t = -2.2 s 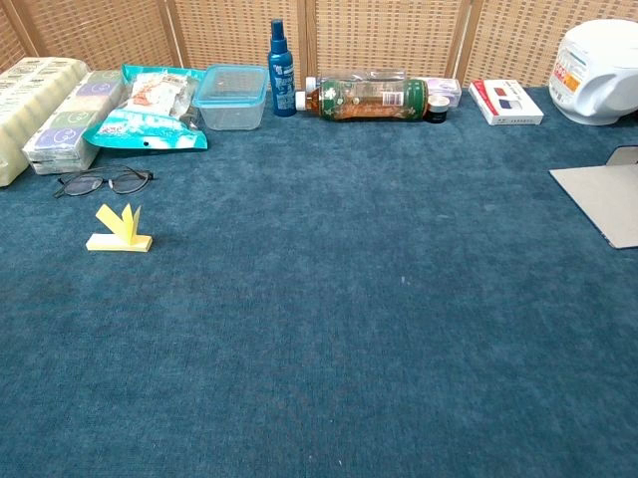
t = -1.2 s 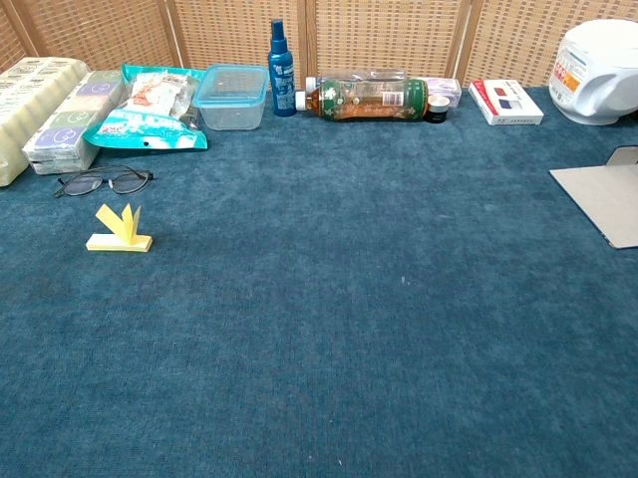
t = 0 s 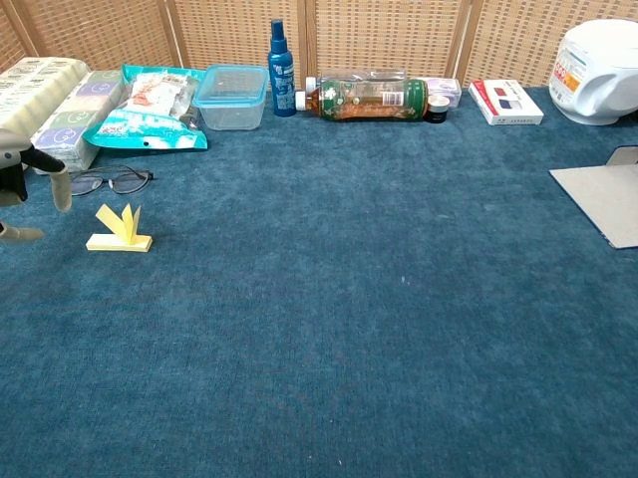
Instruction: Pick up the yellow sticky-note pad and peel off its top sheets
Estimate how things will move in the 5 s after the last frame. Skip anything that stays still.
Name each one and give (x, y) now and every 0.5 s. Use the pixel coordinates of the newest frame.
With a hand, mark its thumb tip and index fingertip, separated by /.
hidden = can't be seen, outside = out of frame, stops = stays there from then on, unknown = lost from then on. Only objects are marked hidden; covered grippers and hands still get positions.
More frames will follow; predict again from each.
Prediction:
yellow sticky-note pad: (119, 242) (119, 242) (119, 242) (119, 242) (119, 242) (117, 243) (116, 242) (115, 242) (114, 243) (111, 195) (130, 140)
yellow sticky-note sheets: (122, 224) (122, 224) (122, 224) (122, 224) (121, 225) (118, 225) (118, 224) (116, 225) (113, 229) (106, 176) (119, 115)
left robot hand: (41, 234)/(64, 208) (71, 245)/(90, 220) (90, 248)/(108, 224) (93, 248)/(111, 225) (96, 250)/(110, 230) (94, 249)/(101, 234) (92, 248)/(101, 233) (92, 248)/(102, 232) (92, 249)/(103, 231) (87, 200)/(100, 180) (102, 144)/(120, 122)

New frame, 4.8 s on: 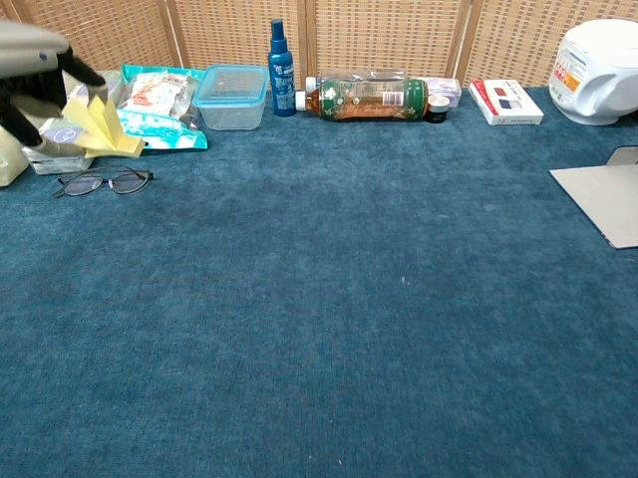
yellow sticky-note pad: (109, 144) (161, 134) (211, 137) (243, 149) (265, 165) (270, 173) (281, 184) (293, 190) (296, 194) (291, 197) (293, 202)
yellow sticky-note sheets: (99, 122) (149, 103) (200, 104) (237, 115) (260, 133) (267, 145) (279, 157) (293, 166) (298, 179) (293, 181) (294, 185)
left robot hand: (83, 150)/(97, 127) (131, 135)/(156, 113) (179, 133)/(211, 113) (210, 143)/(245, 121) (231, 159)/(267, 139) (237, 168)/(272, 148) (249, 177)/(280, 157) (261, 184)/(289, 162) (265, 184)/(282, 164) (261, 194)/(285, 170) (264, 199)/(286, 176)
right robot hand: outside (591, 96)/(618, 50) (544, 155)/(524, 87) (478, 195)/(449, 137) (429, 200)/(403, 135) (403, 196)/(376, 135) (364, 211)/(336, 145) (336, 212)/(307, 146) (317, 233)/(296, 166) (307, 228)/(286, 158) (300, 229)/(280, 164)

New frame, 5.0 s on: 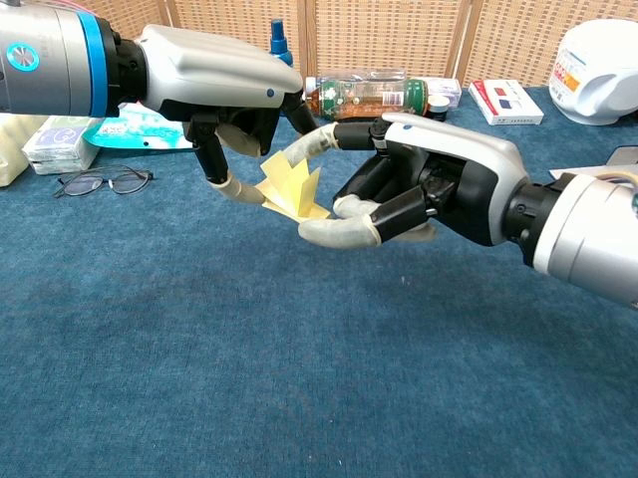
yellow sticky-note pad: (293, 202) (290, 197) (284, 202) (284, 204) (283, 205) (293, 207) (298, 214) (303, 219) (288, 214) (278, 211) (242, 201)
yellow sticky-note sheets: (294, 185) (297, 184) (296, 190) (301, 201) (303, 204) (306, 199) (312, 200) (314, 207) (310, 206) (312, 205) (340, 214)
left robot hand: (264, 199)/(286, 176) (259, 193)/(277, 172) (254, 197)/(273, 178) (254, 199)/(275, 181) (253, 200)/(273, 183) (264, 201)/(283, 182) (267, 208)/(286, 189) (272, 214)/(291, 195) (261, 212)/(281, 196) (250, 211)/(269, 193) (215, 199)/(233, 182)
right robot hand: (300, 229)/(280, 164) (302, 231)/(279, 174) (303, 220)/(282, 180) (305, 212)/(289, 193) (301, 208)/(296, 197) (300, 202)/(293, 190) (301, 202)/(300, 192) (297, 205)/(305, 196) (299, 206)/(308, 196) (305, 207)/(315, 197) (332, 201)/(343, 191)

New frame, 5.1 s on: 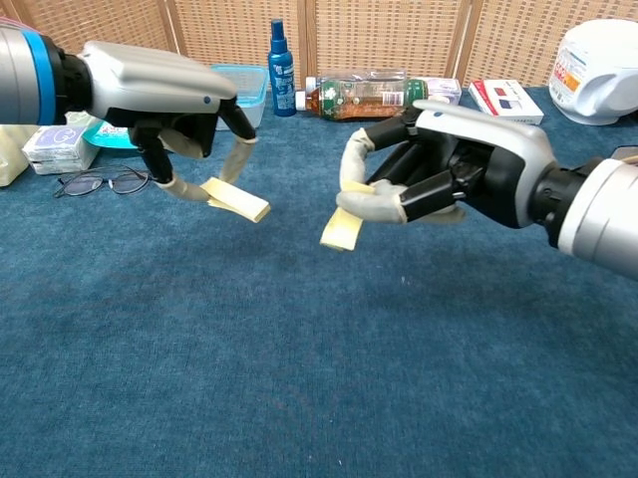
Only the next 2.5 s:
yellow sticky-note pad: (235, 199) (217, 184) (219, 184) (223, 208) (224, 224) (224, 224)
yellow sticky-note sheets: (346, 216) (415, 207) (407, 282) stops
left robot hand: (208, 196)/(225, 180) (190, 182)/(206, 167) (193, 183)/(208, 167) (196, 183)/(240, 146) (152, 175)/(210, 114) outside
right robot hand: (338, 199)/(349, 189) (407, 192)/(407, 182) (459, 175)/(422, 142) (502, 152)/(463, 124) (541, 135)/(504, 98) (590, 98)/(581, 62)

